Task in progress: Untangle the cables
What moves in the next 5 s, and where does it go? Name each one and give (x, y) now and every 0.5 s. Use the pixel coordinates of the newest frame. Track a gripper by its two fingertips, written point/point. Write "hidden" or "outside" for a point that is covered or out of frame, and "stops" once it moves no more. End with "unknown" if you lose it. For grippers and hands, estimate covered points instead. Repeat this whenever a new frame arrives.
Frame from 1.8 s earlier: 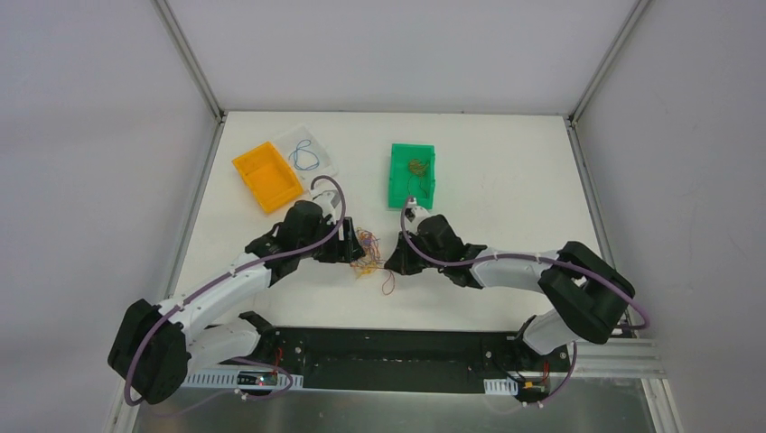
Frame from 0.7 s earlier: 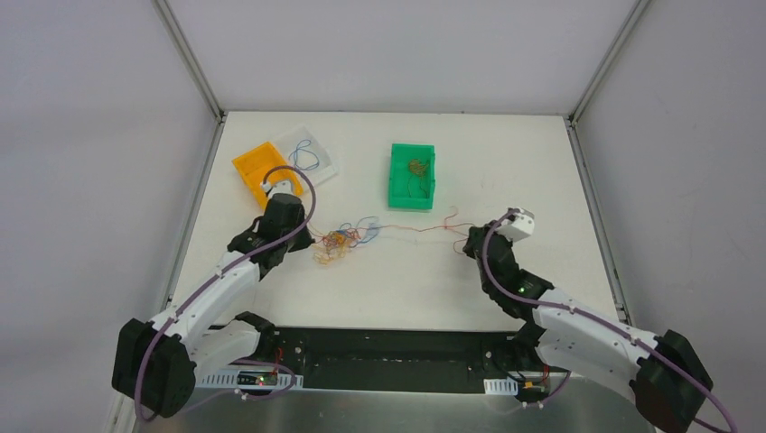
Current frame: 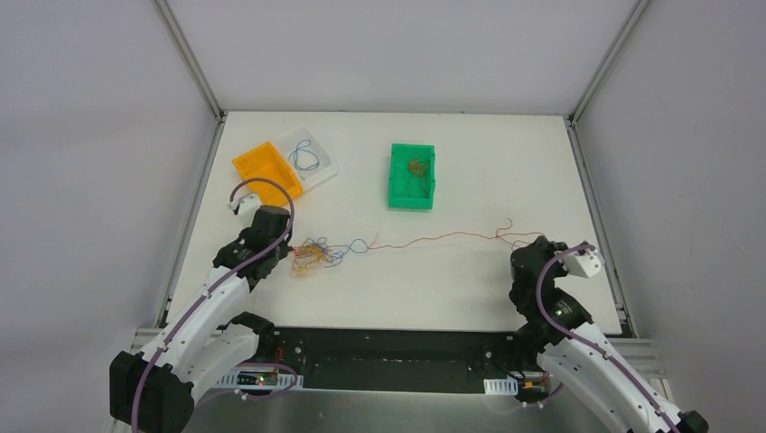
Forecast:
red cable: (442, 239) (452, 231) (431, 207) (434, 201) (448, 198) (479, 198) (498, 192) (450, 155) (435, 133) (419, 132) (414, 173)
robot's left gripper: (274, 245)/(274, 245) (276, 245)/(276, 245) (310, 239)/(340, 240) (346, 232)/(371, 243) (367, 238)/(369, 239) (345, 231)/(346, 231) (349, 231)/(349, 231) (346, 240)/(347, 240) stops
robot's right gripper: (543, 237)/(543, 237) (531, 219)/(531, 219) (478, 178)/(478, 178) (475, 161)/(475, 161) (484, 160)/(484, 160) (580, 165)/(580, 165) (519, 147)/(519, 147) (454, 117)/(454, 117) (443, 103)/(443, 103) (429, 99)/(429, 99) (422, 139)/(422, 139)

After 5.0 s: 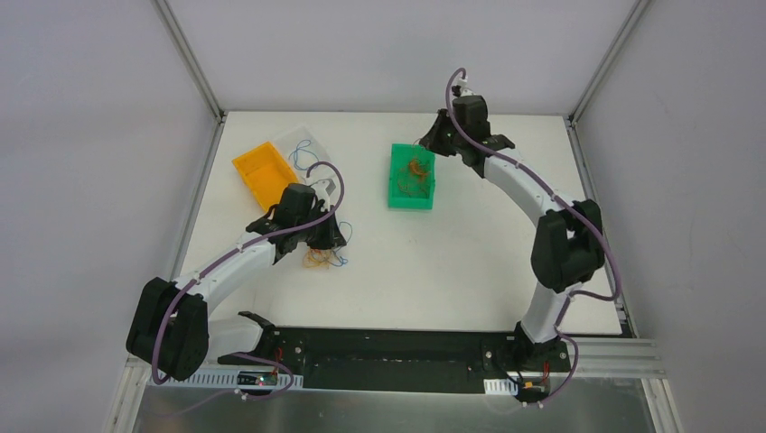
tangled cable bundle: (323, 254) (323, 253) (327, 251) (332, 249) (351, 245) (366, 249) (377, 244) (379, 245) stops
yellow cable: (316, 257) (316, 256) (320, 254) (326, 251) (345, 248) (361, 249) (369, 247) (373, 248) (374, 247) (373, 247) (358, 243)
blue cable: (340, 242) (341, 240) (347, 236) (355, 231) (371, 222) (376, 221) (388, 235) (394, 232) (395, 232) (394, 231) (401, 230)
robot's left gripper: (345, 241)/(345, 241) (345, 239)/(346, 239) (351, 237)/(351, 237) (372, 226)/(372, 226) (390, 205)/(390, 205) (386, 204)/(387, 205) (339, 230)/(347, 230) (338, 236)/(361, 240) (345, 241)/(364, 242) (354, 241)/(360, 242) (332, 235)/(333, 235)
robot's right gripper: (422, 142)/(422, 142) (409, 167)/(409, 167) (404, 172)/(411, 171) (410, 151)/(437, 151) (421, 214)/(443, 213) (405, 221)/(420, 214) (408, 219)/(424, 212) (410, 222)/(423, 223) (402, 232)/(411, 234) (400, 232)/(405, 234) (421, 225)/(421, 225)

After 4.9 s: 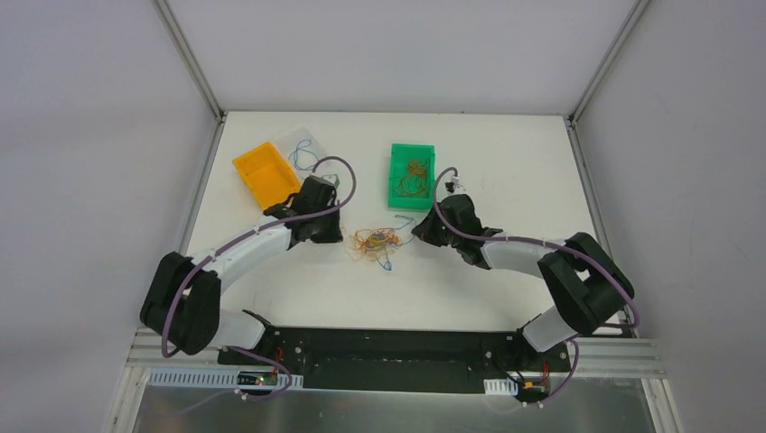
tangled cable bundle: (377, 244) (420, 231) (456, 231) (454, 231) stops
yellow cable: (363, 244) (323, 233) (313, 231) (338, 226) (345, 239) (346, 245) (342, 248) hidden (268, 184) (270, 185) hidden
blue cable: (394, 231) (450, 224) (470, 220) (467, 219) (466, 220) (466, 220) (466, 220) (466, 220) (466, 220) (466, 220) (455, 225)
robot's left gripper: (341, 237)/(342, 237) (282, 232)/(283, 231) (288, 232)/(288, 232) (316, 223)/(317, 222) (325, 243)/(359, 240) (322, 244)/(356, 247) (339, 244)/(340, 244) (286, 199)/(286, 198) (265, 187)/(266, 187) (257, 187)/(282, 171) (298, 200)/(330, 188)
robot's right gripper: (414, 230)/(414, 230) (484, 217)/(484, 217) (485, 218)/(485, 218) (472, 214)/(482, 222) (464, 213)/(478, 223) (465, 212)/(478, 222) (464, 212)/(478, 222) (463, 212)/(477, 222) (463, 212)/(476, 221) (462, 213)/(477, 223) (460, 216)/(476, 230)

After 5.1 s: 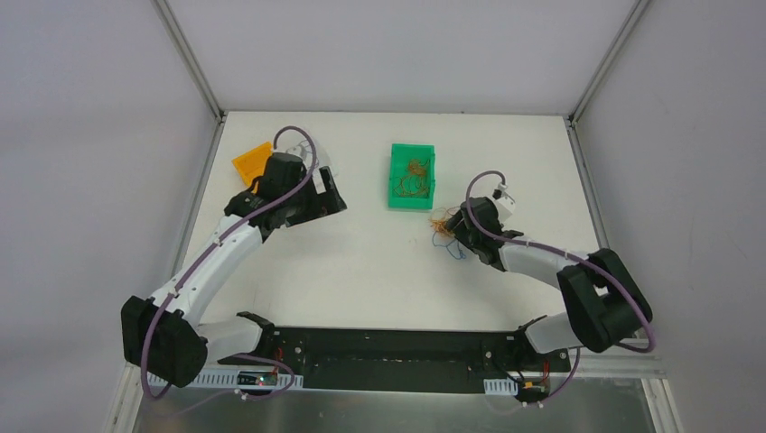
tangled cable bundle: (448, 232) (425, 231) (427, 230) (430, 228) (430, 228) (425, 229) (406, 229) (361, 214) (351, 224) (344, 236) (337, 240)
blue cable: (452, 226) (433, 232) (438, 223) (445, 221) (445, 221) (443, 220) (442, 218) (432, 217) (421, 219) (411, 222) (401, 228)
robot's left gripper: (312, 214)/(344, 205) (345, 238)/(376, 234) (385, 233)/(417, 235) (393, 233)/(423, 236) (404, 232)/(426, 234) (413, 225)/(414, 225) (381, 229)/(382, 229) (312, 207)/(313, 207) (287, 216)/(288, 216) (315, 226)/(316, 226) (319, 225)/(320, 224)
robot's right gripper: (449, 221)/(464, 234) (417, 224)/(432, 234) (454, 206)/(470, 219) (466, 207)/(481, 221) (453, 215)/(466, 226) (455, 225)/(455, 225) (471, 217)/(471, 217) (492, 219)/(492, 219) (493, 219)/(493, 219) (460, 221)/(460, 221) (446, 221)/(447, 222)

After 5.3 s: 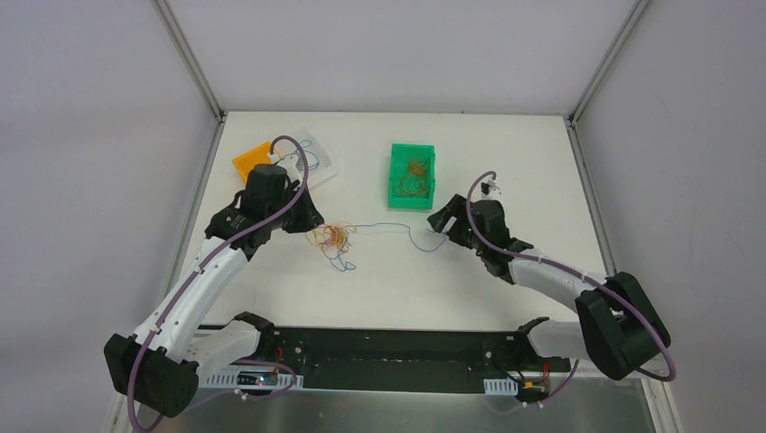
tangled cable bundle: (333, 242) (345, 243) (351, 247) (365, 239) (375, 221) hidden (306, 243) (313, 248) (314, 255) stops
blue cable: (394, 233) (395, 235) (396, 238) (403, 234) (439, 225) (466, 234) (421, 244) (421, 239) stops
robot's left gripper: (322, 218)/(323, 218) (338, 218)/(339, 218) (350, 226)/(351, 226) (348, 225)/(349, 225) (300, 214)/(301, 214) (262, 216)/(263, 215) (291, 222)/(292, 221) (312, 232)/(344, 233) (360, 227)/(393, 235) (397, 226)/(427, 232) (418, 229)/(448, 236)
robot's right gripper: (429, 218)/(449, 228) (389, 228)/(412, 230) (379, 227)/(397, 235) (394, 223)/(394, 223) (454, 209)/(454, 209) (479, 213)/(479, 213) (412, 222)/(412, 222) (428, 206)/(450, 212) (457, 204)/(478, 218) (467, 201)/(486, 217) (470, 202)/(488, 217)

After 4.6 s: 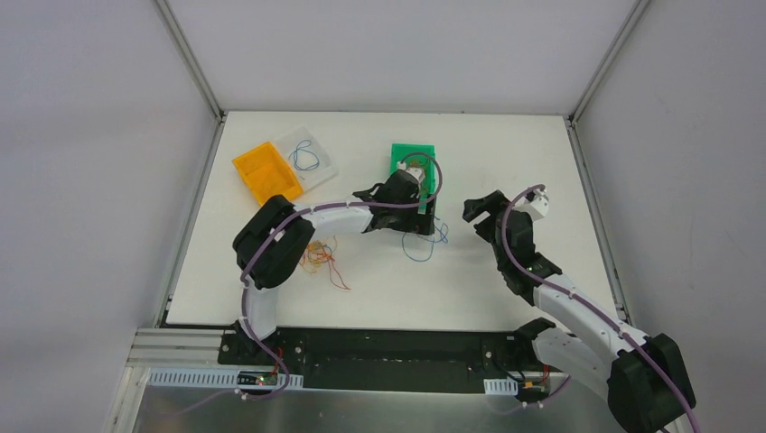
blue cable: (425, 236) (427, 243) (426, 245) (430, 246) (410, 226) (346, 180) (316, 161) (309, 158) stops
robot's left gripper: (405, 225)/(434, 231) (418, 228)/(448, 235) (421, 227)/(451, 235) (421, 231)/(446, 240) (407, 231)/(408, 231) (324, 165)/(325, 165) (293, 136)/(294, 136) (294, 150)/(295, 150) (288, 145)/(314, 142) (299, 216)/(332, 213) (307, 247)/(329, 244)

